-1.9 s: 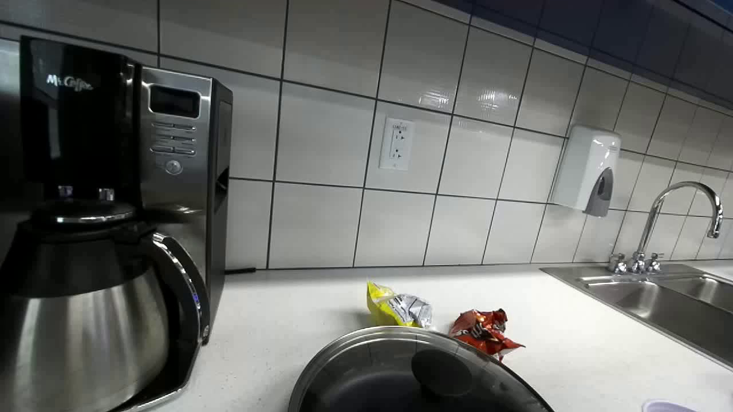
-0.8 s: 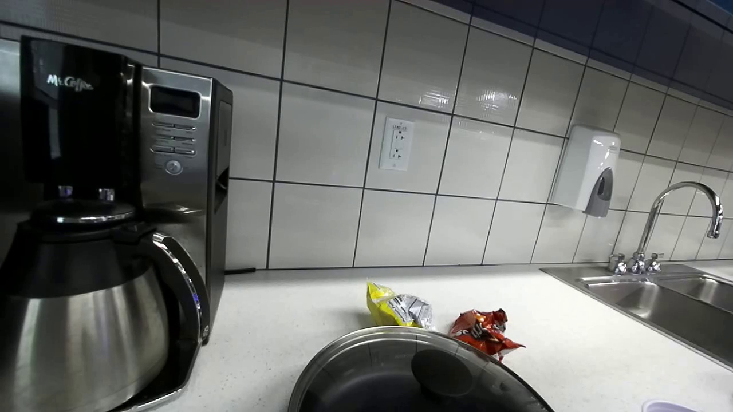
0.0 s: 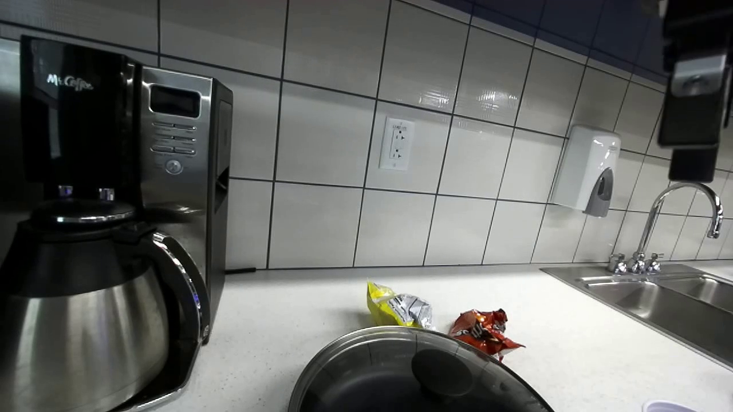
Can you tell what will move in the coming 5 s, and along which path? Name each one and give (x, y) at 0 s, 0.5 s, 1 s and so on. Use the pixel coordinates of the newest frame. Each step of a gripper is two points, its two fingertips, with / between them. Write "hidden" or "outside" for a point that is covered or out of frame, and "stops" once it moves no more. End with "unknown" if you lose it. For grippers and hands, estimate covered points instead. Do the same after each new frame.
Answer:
glass lid with black knob: (426, 405) (426, 405) (426, 405) (426, 405) (426, 405) (426, 405) (426, 405) (426, 405) (426, 405) (425, 401) (420, 389)
gripper: (679, 179)/(684, 149) (602, 214)/(585, 202) (560, 251)/(526, 255) (531, 290)/(485, 305) (522, 327)/(469, 355) (500, 346)/(443, 375) (485, 361)/(428, 394) (470, 369)/(412, 402) (457, 373)/(419, 396) (456, 372)/(419, 395) (444, 354)/(405, 375)

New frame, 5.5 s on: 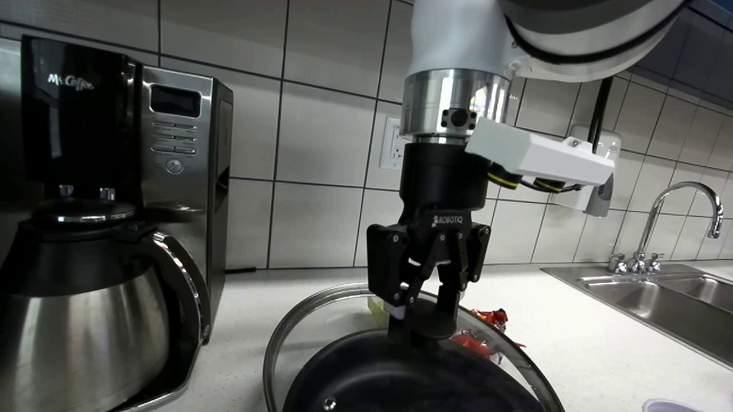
glass lid with black knob: (415, 375) (457, 357) (510, 342) (529, 331) (544, 318) (561, 305) (594, 307) (631, 314) (643, 314) (654, 316) (645, 329)
gripper: (440, 322)/(401, 339) (469, 300)/(434, 313) (514, 287)/(485, 297) (534, 280)/(507, 285) (549, 273)/(521, 276) (568, 266)/(539, 267) (602, 270)/(571, 270) (639, 279)/(606, 277) (660, 281)/(626, 278) (665, 284)/(630, 280) (655, 301)/(620, 296)

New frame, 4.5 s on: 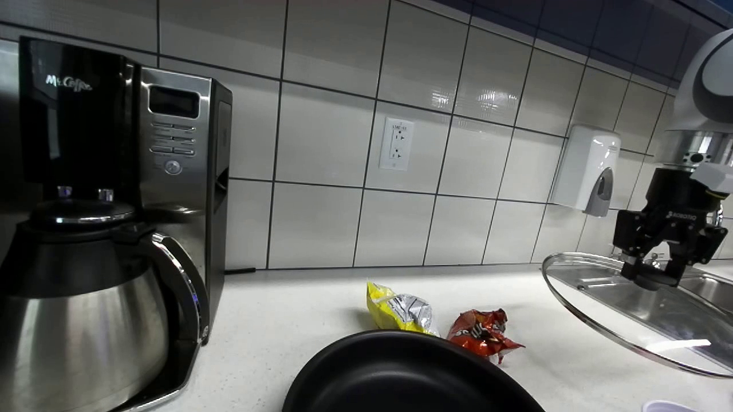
glass lid with black knob: (655, 315) (645, 328) (636, 342) (630, 349) (625, 355) (619, 362) (618, 363) (616, 365) stops
gripper: (666, 284)/(631, 279) (655, 300)/(621, 295) (647, 313)/(612, 308) (637, 322)/(603, 317) (631, 330)/(597, 323) (628, 334)/(594, 328) (628, 336)/(594, 329) (627, 337)/(593, 330) (630, 326)/(582, 316) (624, 314)/(576, 304) (645, 317)/(595, 306)

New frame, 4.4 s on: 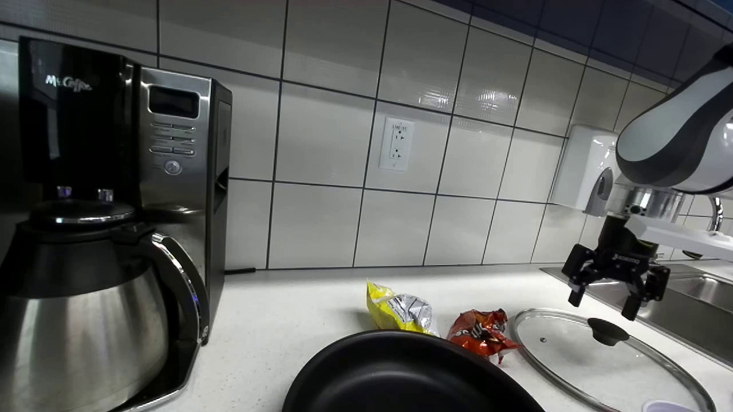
gripper: (625, 317)/(577, 307) (637, 314)/(588, 303) (653, 323)/(603, 312) (653, 323)/(603, 312) (664, 324)/(612, 314) (695, 325)/(640, 315) outside/(681, 324) outside outside outside outside

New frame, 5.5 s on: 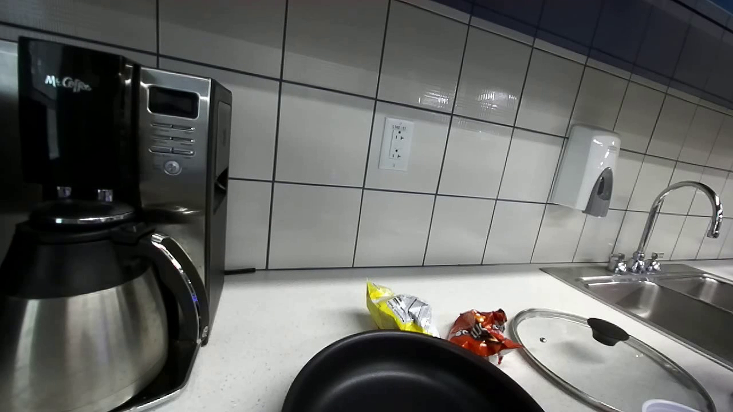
red and silver snack bag: hidden hidden hidden hidden hidden hidden (683, 341) (645, 323) (600, 307) (555, 301) (508, 300)
gripper: outside outside outside outside outside outside (700, 330)/(700, 330) (647, 302)/(647, 302) (604, 285)/(604, 285) (559, 276)/(558, 276) (510, 275)/(509, 275)

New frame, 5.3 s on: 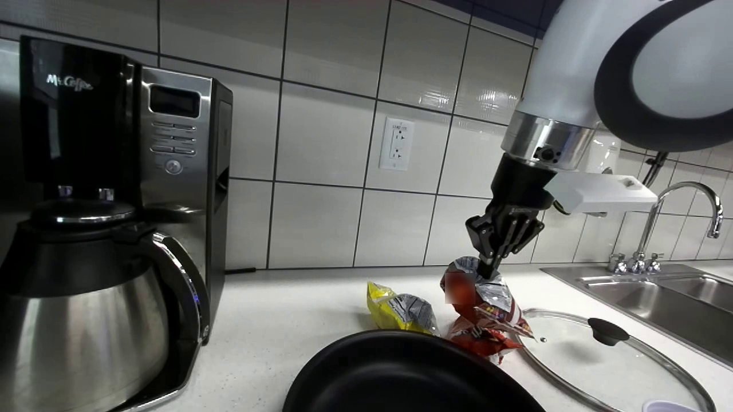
red and silver snack bag: (482, 300) (434, 311) (399, 332) (382, 364) (385, 385) (371, 395) (361, 401) (356, 407) (352, 405) stops
gripper: (484, 275)/(483, 275) (434, 285)/(434, 285) (400, 300)/(400, 301) (382, 332)/(382, 332) (379, 356)/(378, 357) (367, 378)/(367, 378) (360, 385)/(359, 385) (354, 396)/(353, 396) (363, 381)/(340, 398) (375, 345)/(330, 372) (389, 317)/(347, 335)

